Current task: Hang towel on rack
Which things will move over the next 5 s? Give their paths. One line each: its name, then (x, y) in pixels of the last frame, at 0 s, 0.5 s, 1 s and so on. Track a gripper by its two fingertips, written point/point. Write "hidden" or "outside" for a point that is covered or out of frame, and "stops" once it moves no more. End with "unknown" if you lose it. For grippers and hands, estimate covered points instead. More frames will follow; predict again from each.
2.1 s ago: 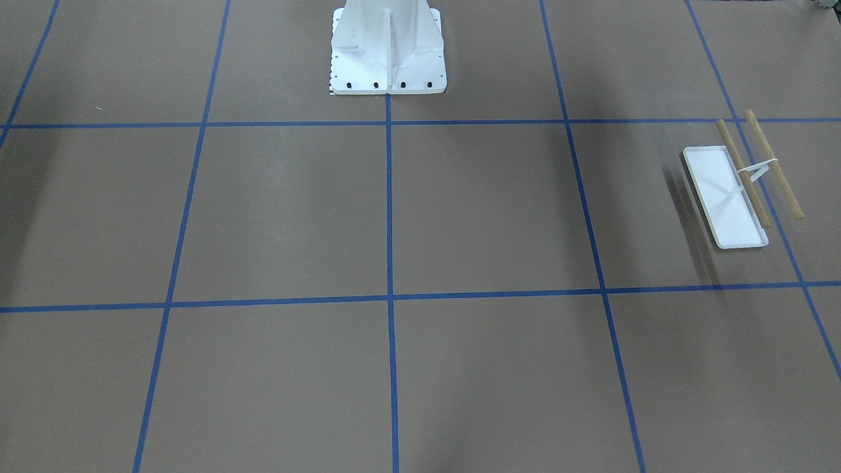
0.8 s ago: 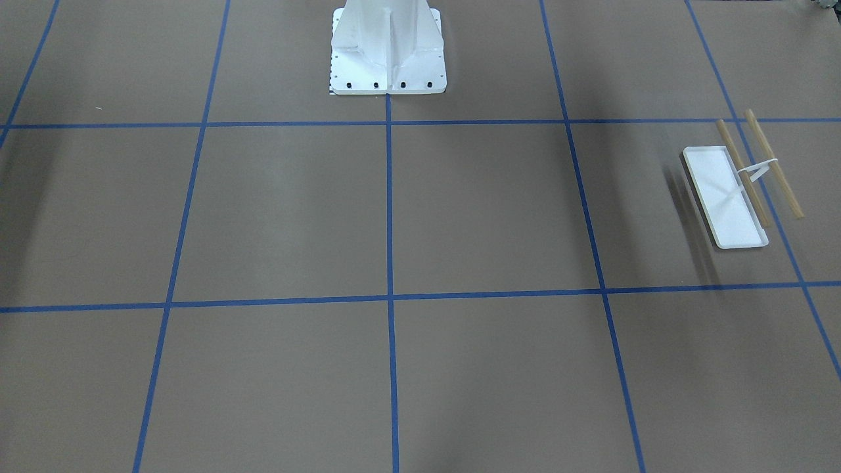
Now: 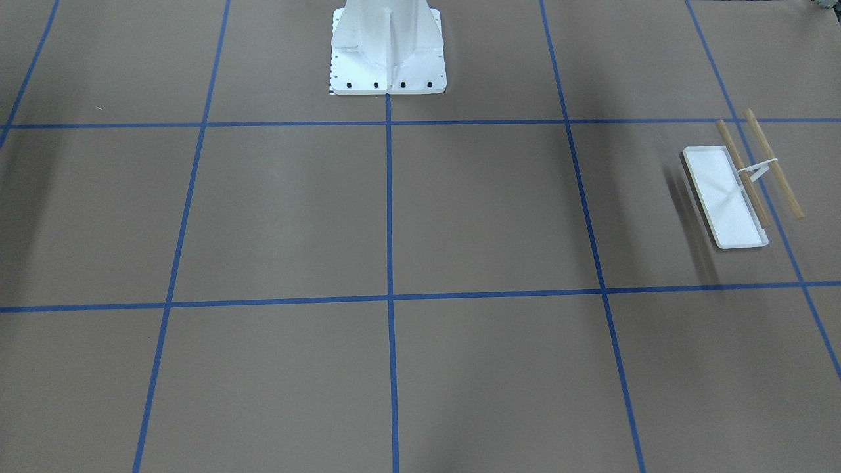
robot's left gripper: outside outside outside outside outside outside outside/(835, 175) stops

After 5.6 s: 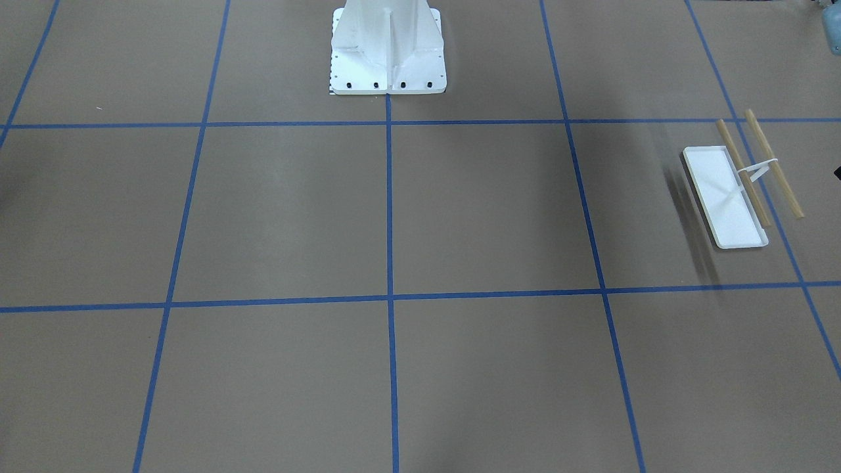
blue towel: hidden hidden hidden hidden hidden (214, 159) (292, 141) (341, 133) (351, 134) stops
robot's left gripper: outside/(833, 177) outside/(833, 178) outside/(833, 181) outside/(831, 202) (810, 207)/(775, 224) (681, 197)/(643, 215) (549, 164)/(507, 177) (451, 133)/(404, 142) (417, 142)/(373, 154) (404, 142)/(373, 151) (403, 141)/(373, 150)
robot's right gripper: outside outside outside outside outside (183, 129)/(181, 130) (278, 102)/(275, 104) (342, 95)/(339, 96) (349, 93)/(347, 94) (347, 96)/(345, 97) (344, 102)/(342, 103)

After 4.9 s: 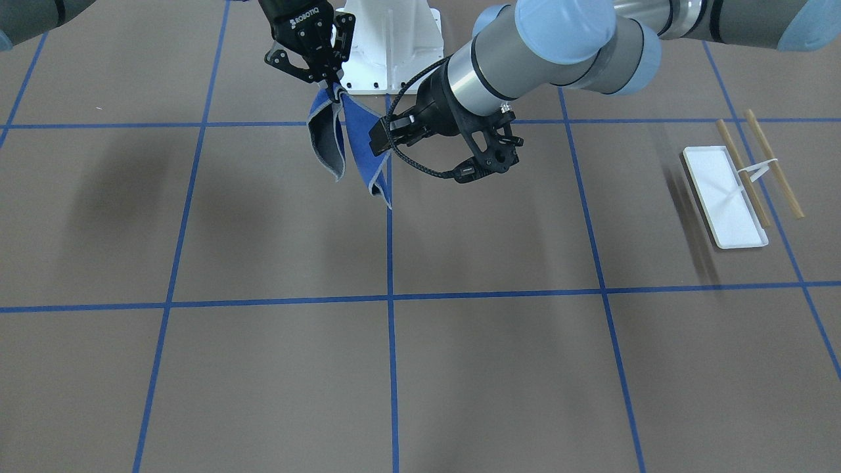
blue towel: (350, 139) (350, 143) (350, 147) (344, 145) (340, 145) (342, 154) (344, 163) (344, 160) (351, 154) (358, 149) (359, 147)
robot's left gripper: (404, 142)/(374, 150) (397, 135)/(367, 144) (394, 132)/(364, 141) (401, 144)/(371, 154) (401, 147)/(370, 158) (396, 142)/(365, 153) (387, 135)/(356, 146) (390, 139)/(359, 149) (391, 141)/(362, 152) (383, 141)/(361, 149) (376, 137)/(355, 143)
robot's right gripper: (345, 100)/(343, 101) (341, 110)/(339, 111) (343, 114)/(340, 115) (336, 103)/(333, 105) (335, 106)/(333, 107) (334, 117)/(332, 118) (343, 126)/(341, 127) (344, 123)/(341, 124) (353, 113)/(350, 114) (358, 108)/(355, 109) (360, 106)/(358, 107)

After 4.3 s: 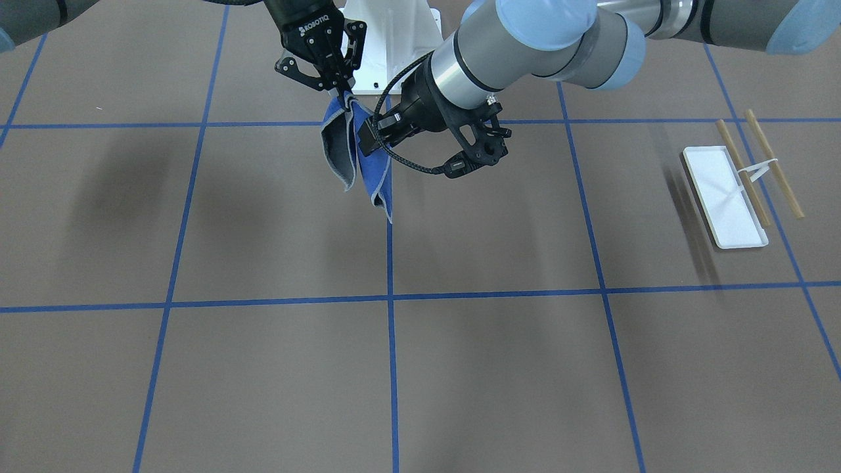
blue towel: (357, 150) (359, 147) (359, 147) (361, 149) (369, 160) (378, 170) (434, 182) (560, 195) (685, 209) (778, 210) (801, 186)
robot's left gripper: (387, 141)/(361, 150) (377, 138)/(358, 145) (377, 135)/(352, 143) (366, 138)/(363, 139) (367, 138)/(367, 138) (377, 146)/(377, 146) (445, 162)/(445, 162) (567, 162)/(567, 162) (720, 173)/(720, 174) (834, 191)/(834, 191) outside
robot's right gripper: (357, 109)/(355, 110) (360, 106)/(357, 108) (361, 105)/(359, 106) (362, 101)/(360, 103) (362, 100)/(360, 101) (374, 83)/(343, 101) (336, 74)/(279, 105) (250, 124)/(183, 143) (150, 199)/(77, 210) (12, 261)/outside outside

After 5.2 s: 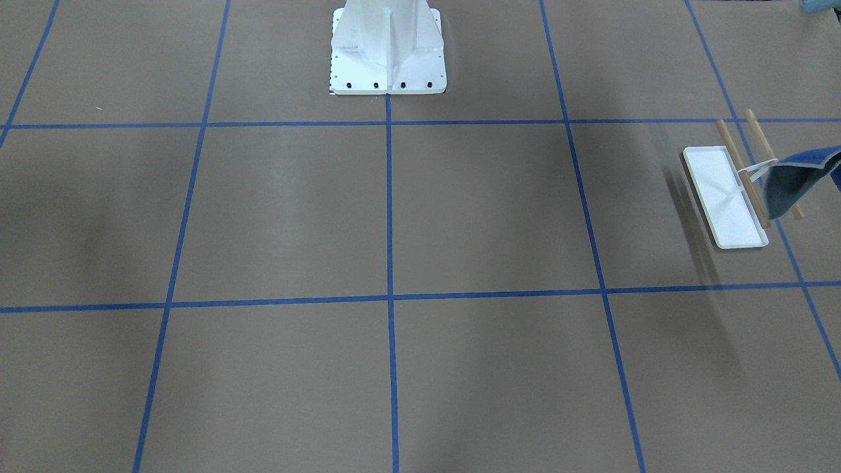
blue towel: (809, 177) (803, 161) (777, 172) (775, 169) (780, 161) (786, 153) (782, 155) (758, 166) (742, 173) stops
robot's left gripper: outside outside (821, 141)/(821, 141) (793, 152)/(793, 153) (807, 128)/(806, 129) (816, 127)/(816, 128) (810, 132)/(809, 133) (819, 121)/(795, 152) outside/(828, 160) outside outside

